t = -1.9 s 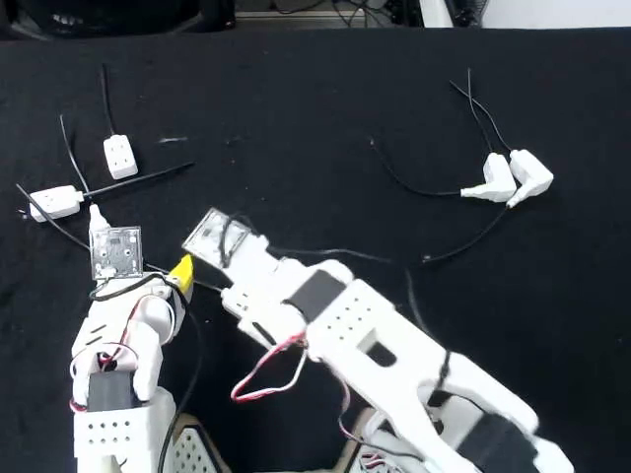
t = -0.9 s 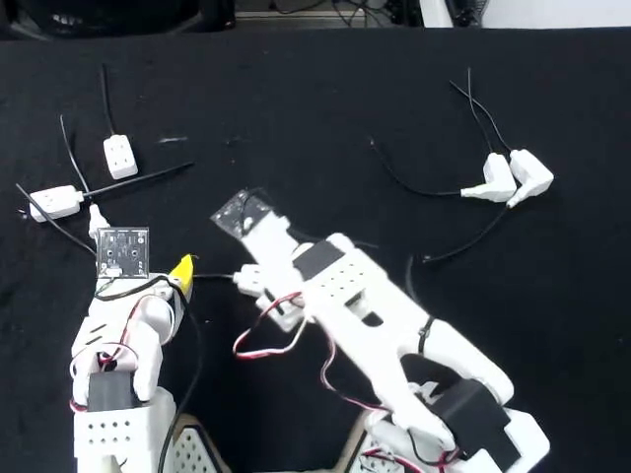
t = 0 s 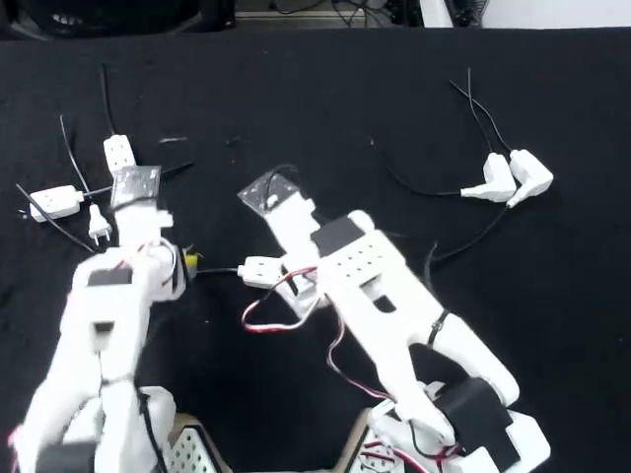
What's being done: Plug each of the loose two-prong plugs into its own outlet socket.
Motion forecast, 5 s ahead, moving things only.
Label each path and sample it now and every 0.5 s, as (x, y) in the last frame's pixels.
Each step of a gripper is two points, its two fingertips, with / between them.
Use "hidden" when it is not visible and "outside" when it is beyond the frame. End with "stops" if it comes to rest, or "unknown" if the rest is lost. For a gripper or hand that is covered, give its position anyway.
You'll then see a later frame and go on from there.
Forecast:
white outlet socket with black cord: (267, 273) (267, 263) (265, 273) (273, 323) (273, 323) (273, 323) (273, 321) (272, 319) (272, 318) (264, 303) (250, 284)
white two-prong plug with black cord: hidden hidden hidden hidden hidden hidden (299, 309) (297, 312) (292, 317) (284, 302) (269, 279)
white two-prong plug with black cord: (104, 275) (104, 275) (104, 290) (107, 295) stops
left gripper: (199, 256)/(182, 269) (201, 253)/(190, 271) (201, 282)/(190, 298) (200, 312)/(187, 332) (191, 301)/(172, 330) (187, 304)/(170, 331) (191, 313)/(177, 336) (195, 318)/(181, 339) (195, 318)/(181, 339) (196, 319)/(181, 341) (200, 322)/(186, 343)
right gripper: (294, 288)/(307, 268) (295, 278)/(308, 258) (296, 280)/(309, 260) (290, 291)/(304, 271) (284, 333)/(297, 312) (279, 338)/(293, 317) (288, 328)/(301, 308) (294, 323)/(306, 303) (289, 327)/(301, 308) (285, 312)/(296, 293) (273, 290)/(280, 270)

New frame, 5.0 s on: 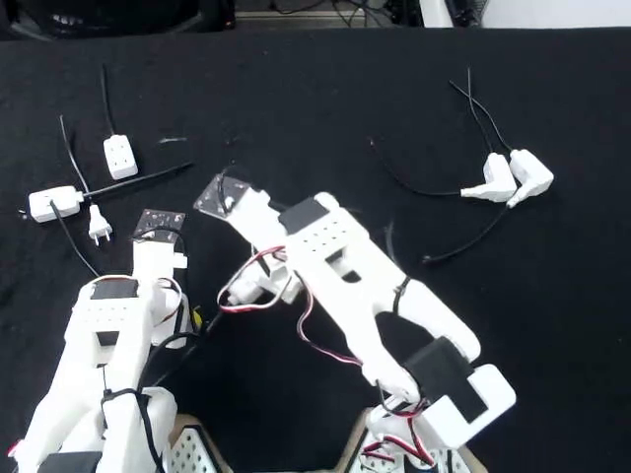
white outlet socket with black cord: (250, 284) (253, 285) (253, 285) (253, 285) (253, 285) (252, 286) (251, 287) (250, 287) (246, 281) (363, 219) (446, 180)
white two-prong plug with black cord: (269, 279) (270, 259) (269, 260) (267, 261) (265, 263) (260, 268) (261, 268) hidden hidden hidden hidden
left gripper: (200, 322)/(186, 343) (200, 322)/(186, 343) (200, 322)/(186, 343) (200, 322)/(186, 343) (200, 322)/(186, 343) (200, 322)/(186, 343) (198, 324)/(183, 344) (146, 299)/(139, 317) (134, 295)/(128, 315) stops
right gripper: (273, 290)/(280, 270) (265, 268)/(281, 251) (263, 268)/(280, 254) (261, 268)/(279, 256) (258, 269)/(277, 259) (253, 273)/(273, 262) (244, 264)/(273, 249) (258, 305)/(241, 275) (256, 294)/(236, 272) (364, 234)/(369, 212) (439, 193)/(462, 174)

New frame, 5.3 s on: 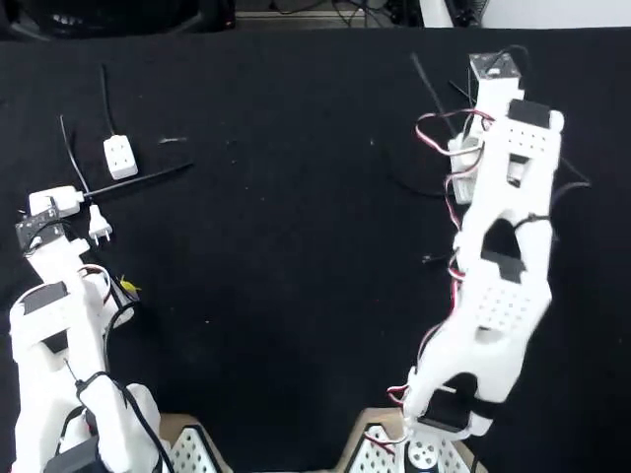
white outlet socket with black cord: (465, 177) (449, 182) (436, 186) stops
white outlet socket with black cord: (55, 203) (55, 203) (55, 203) (55, 203) (55, 203) (55, 203) (55, 203) (55, 203) (53, 199) (30, 205) (0, 216)
left gripper: (140, 289)/(134, 311) (140, 288)/(134, 311) (140, 287)/(134, 311) (139, 286)/(133, 310) (138, 286)/(132, 310) (107, 246)/(98, 271) (63, 190)/(53, 218) (56, 180)/(47, 213) (53, 185)/(45, 211) (50, 185)/(42, 211) outside
right gripper: (456, 184)/(481, 171) (462, 159)/(489, 150) (452, 149)/(481, 142) (377, 200)/(404, 188) (303, 251)/(327, 233) (270, 277)/(291, 259) (266, 286)/(285, 270) stops

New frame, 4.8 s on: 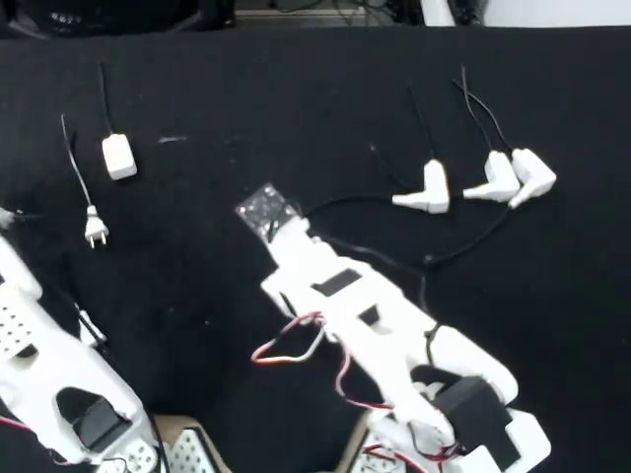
white outlet socket with black cord: (0, 216) hidden hidden hidden hidden (220, 284) (224, 283) (229, 290) (234, 297) stops
left gripper: outside outside (38, 95)/(28, 132) (96, 135)/(78, 168) (204, 233)/(179, 254) (236, 279)/(213, 297) (203, 266)/(187, 286) (161, 285)/(142, 309) (119, 304)/(97, 331) (102, 320)/(76, 341) (73, 303)/(56, 315)
right gripper: (266, 286)/(285, 270) (267, 287)/(286, 271) (294, 266)/(315, 255) (315, 255)/(337, 246) (339, 246)/(362, 240) (350, 242)/(374, 238) stops

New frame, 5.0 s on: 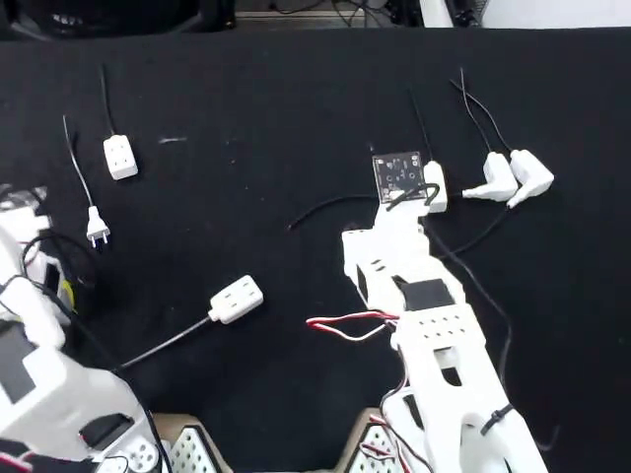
white two-prong plug with black cord: hidden (162, 280) (305, 289) (311, 287) (318, 285) stops
left gripper: (73, 303)/(56, 315) (193, 257)/(170, 276) (324, 281)/(301, 295) (265, 285)/(245, 302) (206, 290)/(189, 310) (193, 327)/(175, 348) (181, 335)/(168, 353) (155, 310)/(140, 331) (167, 315)/(151, 338) (175, 321)/(161, 344) (177, 322)/(162, 346)
right gripper: (350, 238)/(374, 235) (383, 229)/(406, 228) (406, 225)/(429, 228) (391, 239)/(410, 233) (376, 252)/(391, 238) (357, 298)/(369, 276) (354, 314)/(364, 290) (350, 316)/(361, 292) (337, 290)/(352, 269) (334, 291)/(332, 262) (321, 297)/(318, 271)

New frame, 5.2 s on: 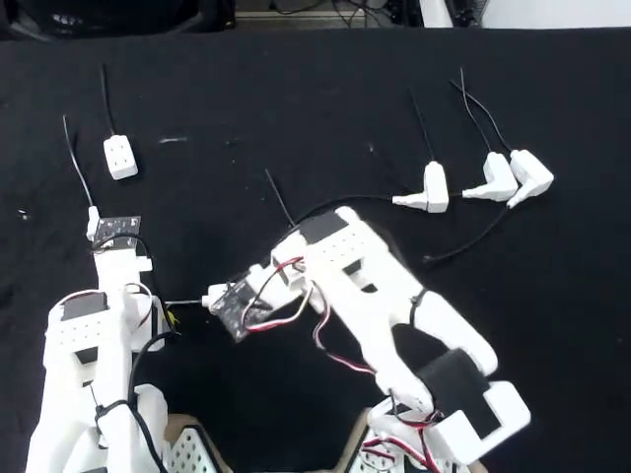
white two-prong plug with black cord: (318, 287) (307, 291) (290, 300) (274, 307) (282, 305) (298, 305) (309, 307) (310, 306) hidden hidden hidden
right gripper: (315, 300)/(313, 274) (311, 300)/(299, 279) (299, 305)/(280, 289) (285, 312)/(264, 298) (291, 311)/(275, 296) (304, 316)/(303, 295) (312, 318)/(320, 296) (313, 317)/(322, 296) (308, 312)/(317, 291) (302, 305)/(311, 284) (298, 301)/(308, 280)

